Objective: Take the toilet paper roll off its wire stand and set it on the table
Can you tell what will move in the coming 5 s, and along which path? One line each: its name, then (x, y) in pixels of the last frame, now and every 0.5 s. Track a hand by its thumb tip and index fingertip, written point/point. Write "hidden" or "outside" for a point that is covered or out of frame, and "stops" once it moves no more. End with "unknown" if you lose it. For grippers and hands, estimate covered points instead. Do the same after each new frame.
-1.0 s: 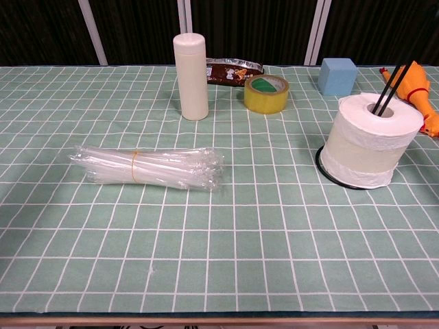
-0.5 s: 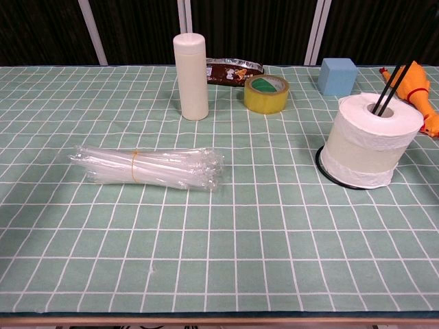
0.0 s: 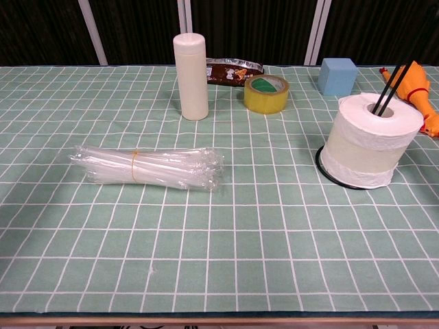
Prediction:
white toilet paper roll: (370, 141) (370, 141) (370, 141) (370, 141) (370, 141) (369, 140) (363, 137) (359, 137) (377, 105) (397, 51) (414, 7)
black wire stand: (367, 136) (367, 136) (367, 136) (367, 136) (367, 136) (366, 136) (361, 134) (358, 134) (360, 127) (359, 121) (359, 117)
black robot hand: outside outside outside (421, 170)/(435, 120) (393, 176)/(420, 126) (365, 163)/(393, 118) (350, 154)/(374, 113) (346, 153)/(370, 113) (364, 121)/(385, 82) (378, 90)/(397, 53) outside

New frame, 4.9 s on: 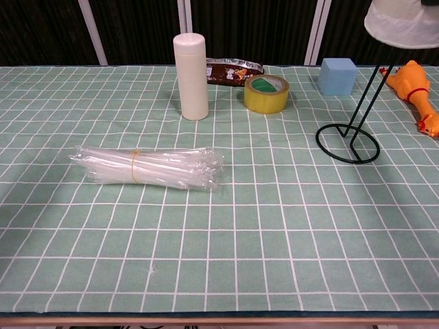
white toilet paper roll: (414, 7) hidden hidden hidden (427, 134) (399, 151) (390, 170) (386, 182) (393, 185) (399, 186) (399, 186)
black robot hand: outside outside outside outside outside (400, 171)/(416, 123) (385, 192)/(406, 143) (389, 203)/(406, 147) (407, 201)/(414, 135) outside outside

